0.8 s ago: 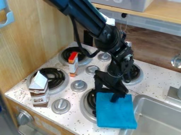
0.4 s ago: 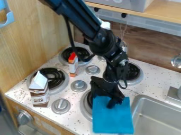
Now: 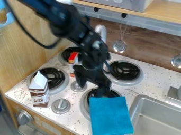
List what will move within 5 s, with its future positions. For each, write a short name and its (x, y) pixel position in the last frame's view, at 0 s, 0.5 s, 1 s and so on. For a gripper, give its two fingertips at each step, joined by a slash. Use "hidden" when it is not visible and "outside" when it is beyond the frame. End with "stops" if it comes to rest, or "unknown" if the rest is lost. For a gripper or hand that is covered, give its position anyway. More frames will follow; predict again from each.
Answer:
brown and white milk carton: (40, 91) (40, 91) (40, 91) (40, 91) (42, 91) (43, 91) (46, 87) (71, 79) (107, 78) (132, 76) (136, 76)
black robot gripper: (81, 87)/(100, 96) (48, 77)/(68, 82) (28, 75)/(48, 80) (27, 76)/(46, 82) (32, 82)/(50, 88) (32, 85)/(49, 91) (34, 82)/(51, 88) (58, 71)/(76, 80) (95, 70)/(112, 79) (122, 67)/(138, 76) (127, 67)/(143, 77)

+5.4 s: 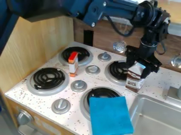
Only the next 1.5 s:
brown and white milk carton: (136, 77) (135, 79) (135, 80) (134, 82)
black robot gripper: (128, 68)/(143, 78) (126, 71)/(142, 80) (125, 74)/(140, 82) (123, 77)/(138, 84)

